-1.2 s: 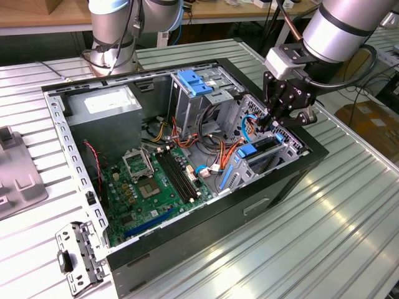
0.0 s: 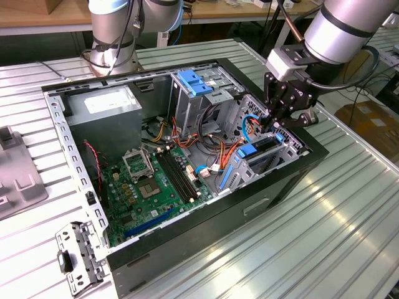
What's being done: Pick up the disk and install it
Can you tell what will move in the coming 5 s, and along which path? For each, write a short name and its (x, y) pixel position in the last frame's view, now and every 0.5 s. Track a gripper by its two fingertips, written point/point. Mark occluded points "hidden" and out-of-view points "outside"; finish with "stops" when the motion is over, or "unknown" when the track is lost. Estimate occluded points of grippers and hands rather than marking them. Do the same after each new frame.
gripper: (272, 124)/(274, 127) (272, 124)/(274, 127) (272, 124)/(274, 127) (272, 124)/(274, 127) (273, 125)/(275, 128) (275, 132)/(277, 135) stops

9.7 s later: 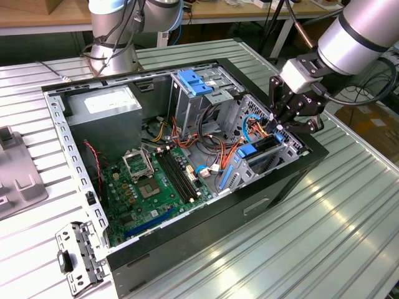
gripper: (275, 126)/(275, 126) (278, 123)/(278, 123) (282, 118)/(282, 118) (285, 116)/(285, 116) (285, 116)/(285, 116) (285, 116)/(285, 116) (285, 116)/(286, 116) (283, 112)/(288, 120) (284, 110)/(290, 117) (284, 105)/(290, 113) (285, 103)/(291, 111)

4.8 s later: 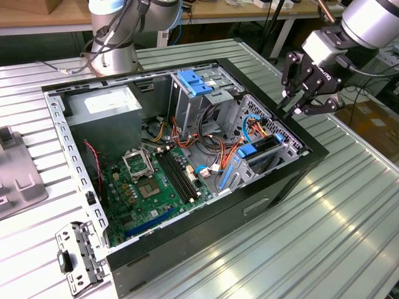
gripper: (285, 103)/(291, 111) (285, 103)/(291, 111) (279, 105)/(285, 113) (273, 109)/(279, 117) (268, 114)/(274, 122) (267, 116)/(273, 124) (268, 117)/(272, 123) (269, 119)/(271, 122) (269, 119)/(271, 122) (267, 122)/(269, 125) (265, 125)/(267, 127)

